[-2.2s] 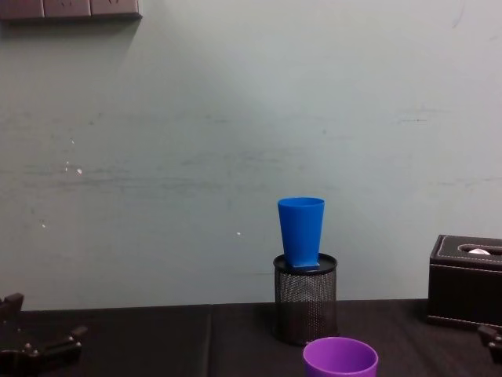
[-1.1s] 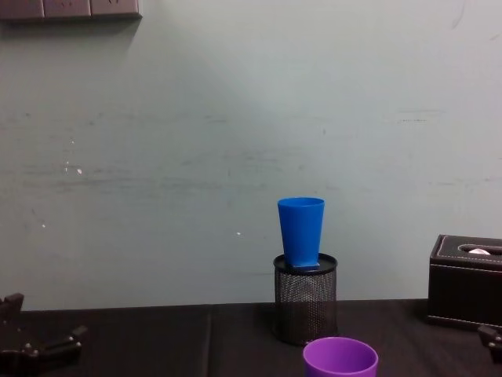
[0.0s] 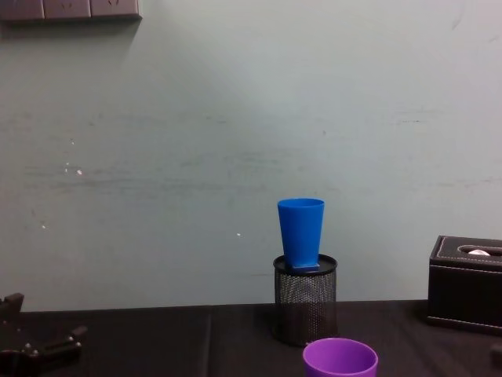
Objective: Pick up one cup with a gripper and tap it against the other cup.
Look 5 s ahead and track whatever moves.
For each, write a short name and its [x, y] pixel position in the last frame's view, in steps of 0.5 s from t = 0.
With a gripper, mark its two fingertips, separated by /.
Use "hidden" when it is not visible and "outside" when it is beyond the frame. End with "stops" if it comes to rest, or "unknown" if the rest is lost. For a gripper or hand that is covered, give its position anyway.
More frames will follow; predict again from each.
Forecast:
purple plastic cup: [339, 375] [339, 375] [339, 375] [338, 375] [337, 375] [336, 375] [334, 328] [331, 257] [329, 248] stops
robot's right gripper: outside/[492, 355] outside outside/[371, 364] outside/[342, 355] outside/[337, 353] outside/[332, 357] [294, 305]/[325, 284] [290, 236]/[322, 224] [287, 230]/[320, 219] stops

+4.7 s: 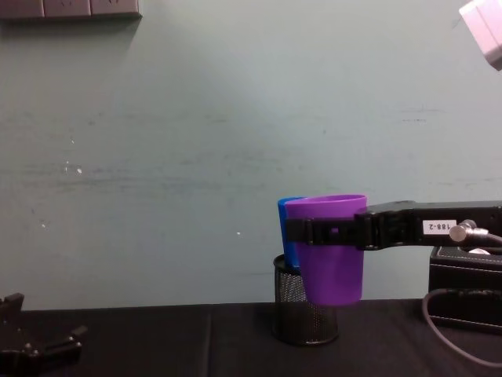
purple plastic cup: [329, 249] [329, 249] [329, 249] [329, 249] [329, 249] [329, 249] [329, 249] [329, 249] [329, 249] [330, 245] [327, 238]
robot's right gripper: [287, 231]/[320, 220] [287, 231]/[320, 220] [287, 231]/[320, 220] [287, 231]/[320, 220] [287, 231]/[320, 220] [287, 231]/[320, 220] [287, 231]/[320, 220] [287, 231]/[320, 220] [287, 231]/[320, 220] [287, 232]/[320, 220] [294, 217]/[325, 208]

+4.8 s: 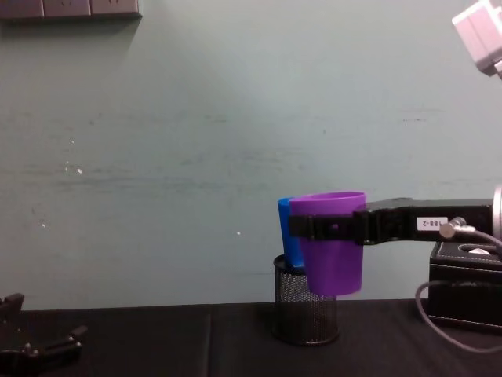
purple plastic cup: [330, 243] [321, 231] [314, 221] [313, 216] [313, 214] [313, 211] [313, 208] [313, 205] [313, 202] stops
robot's right gripper: [292, 226]/[323, 215] [289, 213]/[319, 205] [283, 204]/[312, 198] [283, 199]/[312, 194] [283, 198]/[312, 193] [282, 194]/[311, 188] [285, 193]/[313, 187] [285, 188]/[314, 183] [286, 185]/[315, 180] stops

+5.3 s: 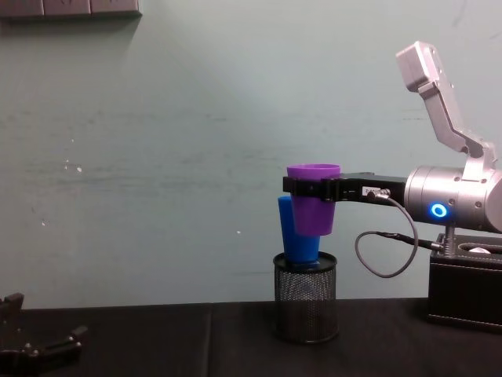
purple plastic cup: [313, 199] [313, 199] [313, 199] [313, 199] [313, 199] [312, 201] [322, 208] [337, 224] [349, 246] [351, 269] [351, 268]
robot's right gripper: [286, 184]/[314, 179] [286, 185]/[315, 180] [286, 185]/[315, 180] [286, 185]/[315, 180] [286, 185]/[315, 180] [283, 183]/[311, 178] [292, 194]/[320, 189] [307, 194]/[333, 188] [313, 229]/[337, 219] [313, 250]/[337, 237] [313, 249]/[338, 237]

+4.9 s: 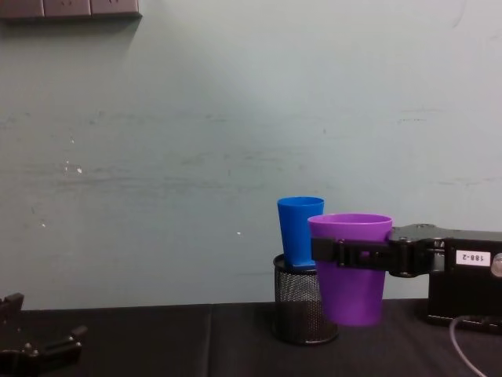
purple plastic cup: [351, 268] [351, 267] [351, 267] [351, 267] [351, 267] [351, 303] [351, 349] [350, 375] stops
robot's right gripper: [313, 249]/[338, 237] [313, 249]/[338, 236] [313, 249]/[338, 236] [313, 249]/[338, 236] [313, 249]/[338, 236] [312, 287]/[337, 270] [317, 350]/[341, 323] outside/[338, 367] outside/[338, 373] outside/[343, 367] [310, 332]/[344, 298]

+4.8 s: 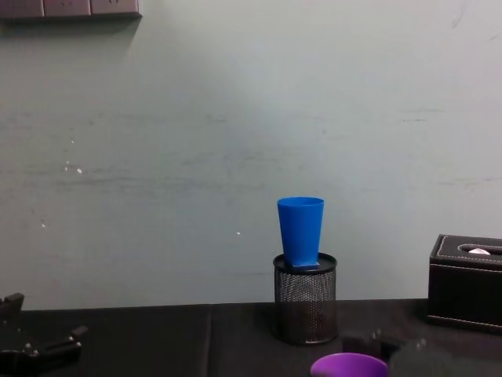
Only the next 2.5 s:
robot's right gripper: outside/[341, 343] [349, 273]/[394, 261] [390, 318]/[445, 309] stops

